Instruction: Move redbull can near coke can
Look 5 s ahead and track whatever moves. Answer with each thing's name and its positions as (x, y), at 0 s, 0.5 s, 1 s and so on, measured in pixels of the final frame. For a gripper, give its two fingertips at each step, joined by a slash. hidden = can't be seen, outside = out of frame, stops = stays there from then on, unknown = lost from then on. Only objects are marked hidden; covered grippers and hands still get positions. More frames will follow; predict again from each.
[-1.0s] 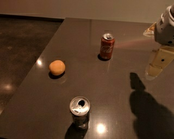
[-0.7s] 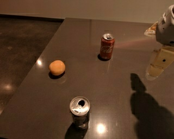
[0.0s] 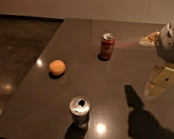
silver redbull can: (80, 113) (80, 113) (80, 113) (80, 113) (80, 113) (80, 113) (80, 113) (81, 110) (85, 100) (97, 80) (105, 63)
robot gripper: (140, 42)/(148, 97) (125, 52)/(132, 115) (110, 62)/(116, 132) (100, 66)/(101, 136) (89, 71)/(87, 138) (86, 73)/(86, 138) (81, 81)/(81, 137) (77, 88)/(78, 128) (81, 87)/(81, 108) (95, 66)/(93, 83) (106, 50)/(101, 64)

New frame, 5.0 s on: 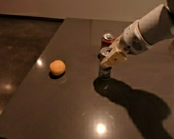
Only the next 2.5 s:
silver redbull can: (105, 63) (111, 58) (116, 52) (117, 51) stops
robot gripper: (106, 50)/(101, 64) (112, 46)/(107, 58) (118, 41)/(112, 51) (119, 40)/(113, 50) (120, 39)/(113, 53) (120, 37)/(112, 55)

